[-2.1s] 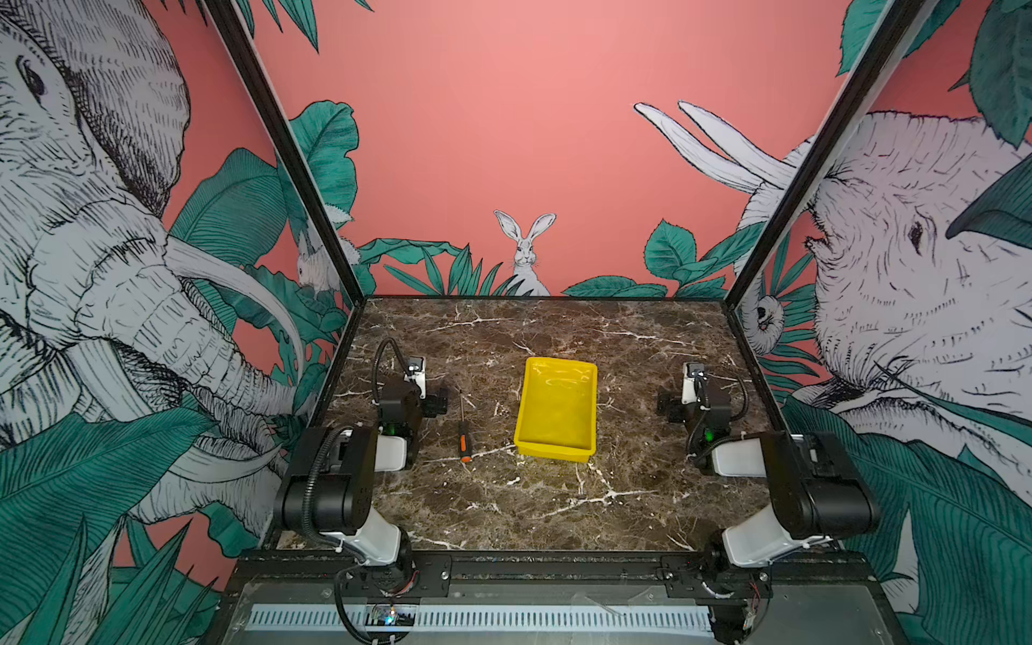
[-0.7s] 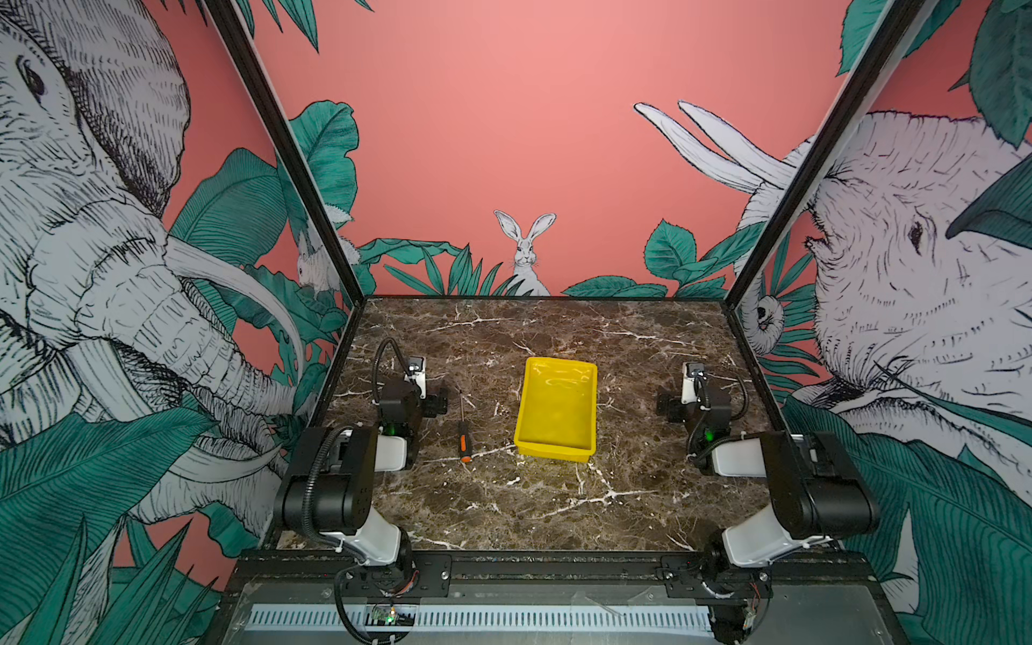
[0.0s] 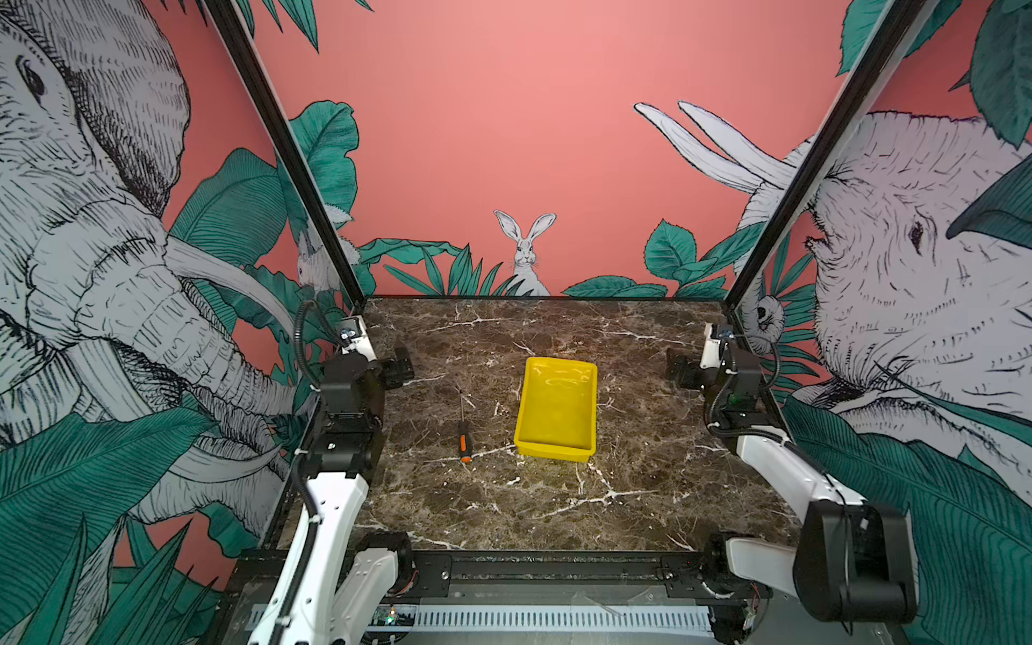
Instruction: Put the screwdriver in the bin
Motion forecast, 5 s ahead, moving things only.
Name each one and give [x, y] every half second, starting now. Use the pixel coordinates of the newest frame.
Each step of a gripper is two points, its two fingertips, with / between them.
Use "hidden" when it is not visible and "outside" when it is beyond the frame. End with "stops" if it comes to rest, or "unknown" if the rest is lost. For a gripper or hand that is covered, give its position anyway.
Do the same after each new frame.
left gripper: [398, 348]/[406, 353] [428, 381]/[442, 399] [453, 411]/[467, 436] [452, 425]/[470, 443] [450, 435]/[473, 443] [450, 435]/[474, 439] [450, 434]/[471, 435] [451, 434]/[469, 434] [453, 435]/[468, 435] [452, 439]/[466, 439] [449, 445]/[462, 445]
right gripper: [668, 355]/[674, 350] [653, 367]/[662, 359] [645, 389]/[655, 379] [638, 411]/[647, 400] [634, 416]/[644, 405] [635, 416]/[645, 406] [639, 426]/[649, 416] [643, 439]/[653, 430] [650, 451]/[660, 442] [647, 447]/[657, 437] [632, 423]/[641, 411]

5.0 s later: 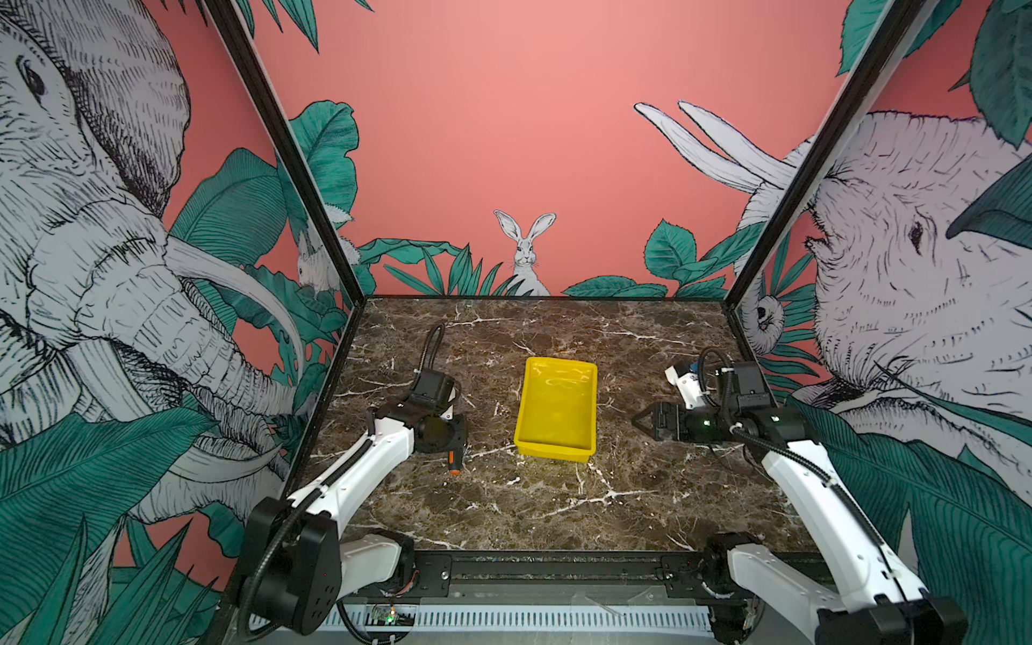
orange and black screwdriver: [455, 440] [453, 448] [489, 422] [531, 408] [552, 408] [550, 417] stops
left gripper: [448, 445]/[461, 445] [447, 451]/[460, 451] [482, 424]/[495, 425] [523, 410]/[535, 414] [542, 410]/[553, 417] [539, 418]/[550, 425] [539, 419]/[553, 428] [541, 415]/[563, 425] [534, 399]/[549, 416] [494, 394]/[504, 408] [463, 381]/[471, 386]
right gripper: [630, 421]/[640, 410] [622, 398]/[634, 387] [624, 400]/[634, 390] [629, 410]/[639, 400] [634, 420]/[644, 411] [639, 429]/[649, 421] [643, 438]/[653, 428] [636, 425]/[646, 415] [636, 393]/[645, 386] [651, 381]/[657, 377] [659, 382]/[663, 379]

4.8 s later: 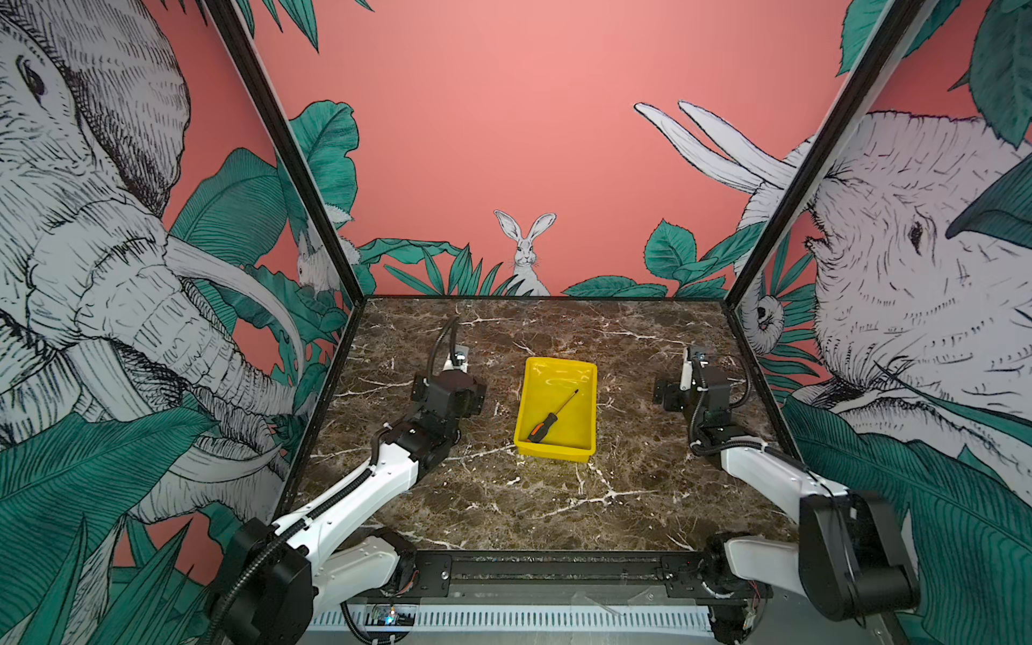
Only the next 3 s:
left gripper: [472, 382]/[482, 389] [452, 379]/[458, 383] [443, 383]/[448, 385] stops

